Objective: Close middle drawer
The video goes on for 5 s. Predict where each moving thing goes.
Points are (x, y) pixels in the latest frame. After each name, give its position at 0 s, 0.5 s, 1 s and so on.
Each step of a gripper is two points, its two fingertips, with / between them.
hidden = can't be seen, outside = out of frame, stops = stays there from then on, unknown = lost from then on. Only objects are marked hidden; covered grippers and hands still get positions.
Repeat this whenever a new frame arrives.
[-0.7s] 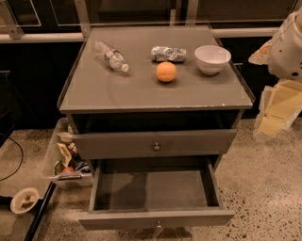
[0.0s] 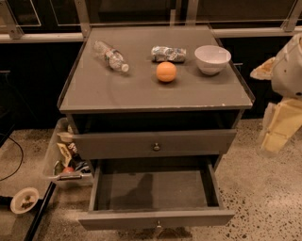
robot gripper with yellow fingers: (251, 75)/(267, 153) (244, 113)/(260, 184) (240, 147)/(251, 195) (236, 177)/(241, 196) (234, 187)/(237, 196) (223, 205)/(226, 212) (214, 217)/(217, 222) (207, 224)/(210, 229) (202, 223)/(204, 229) (198, 221)/(199, 226) (198, 221)/(199, 226)

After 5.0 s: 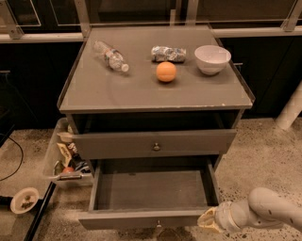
gray drawer with metal knob: (156, 194) (156, 194) (155, 189) (155, 182) (155, 177) (155, 175) (154, 172) (154, 170) (154, 168) stops
robot gripper with yellow fingers: (198, 221)/(199, 226) (198, 221)/(199, 226) (199, 211)/(201, 232) (198, 199)/(200, 228) (193, 190)/(193, 198) (192, 185)/(193, 192) (192, 180)/(193, 186) (192, 175)/(193, 186) (193, 171)/(196, 198) (195, 164)/(198, 205) (203, 163)/(208, 211)

